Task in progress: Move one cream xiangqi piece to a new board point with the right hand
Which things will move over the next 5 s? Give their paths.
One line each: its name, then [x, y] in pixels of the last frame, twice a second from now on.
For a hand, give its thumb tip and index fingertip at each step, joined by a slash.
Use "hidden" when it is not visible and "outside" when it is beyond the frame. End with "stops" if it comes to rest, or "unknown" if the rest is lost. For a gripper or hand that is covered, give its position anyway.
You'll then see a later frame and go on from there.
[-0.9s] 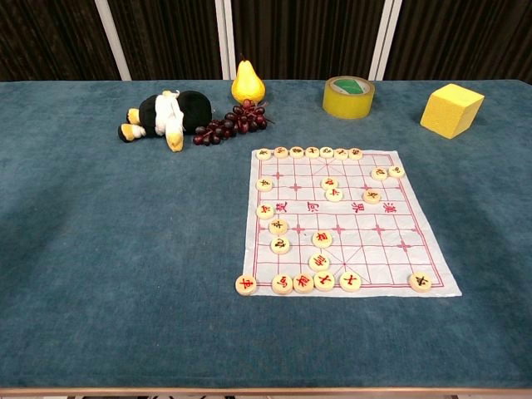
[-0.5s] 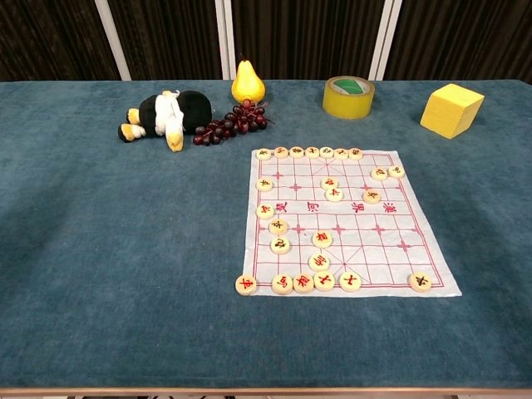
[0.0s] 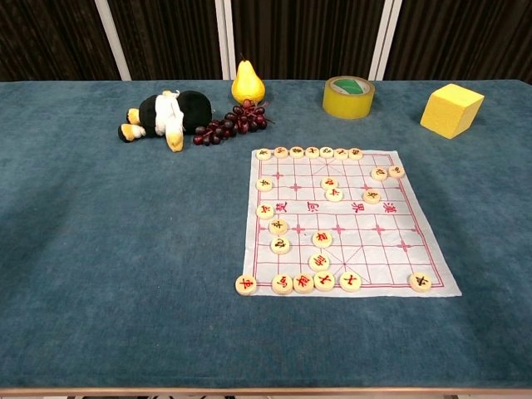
right robot hand: outside [442, 116]/[408, 23] [317, 179]/[293, 132] [300, 214]/[284, 180] [274, 219]/[263, 190] [268, 224]/[259, 196] [260, 220]/[254, 196] [263, 220]/[260, 197] [268, 221]/[266, 201] [267, 221]/[265, 203] [266, 216]/[265, 198]

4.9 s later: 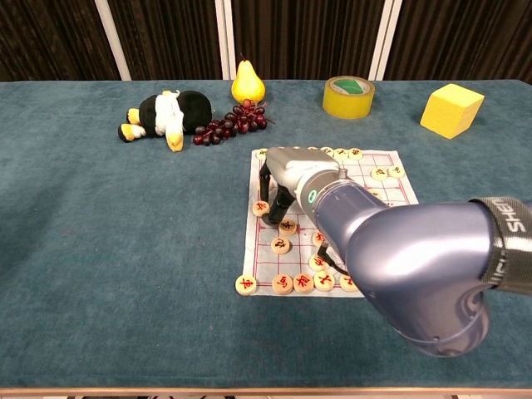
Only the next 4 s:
cream xiangqi piece with red character: [261, 209] [262, 196] [257, 193] [254, 192] [258, 195] stops
right robot hand: [266, 219]/[264, 200] [267, 206]/[266, 188] [262, 203]/[260, 185] [259, 202]/[258, 184] [263, 202]/[261, 185] [264, 201]/[262, 183] [270, 185]/[264, 160] [335, 151]/[318, 99] [472, 151]/[438, 42]

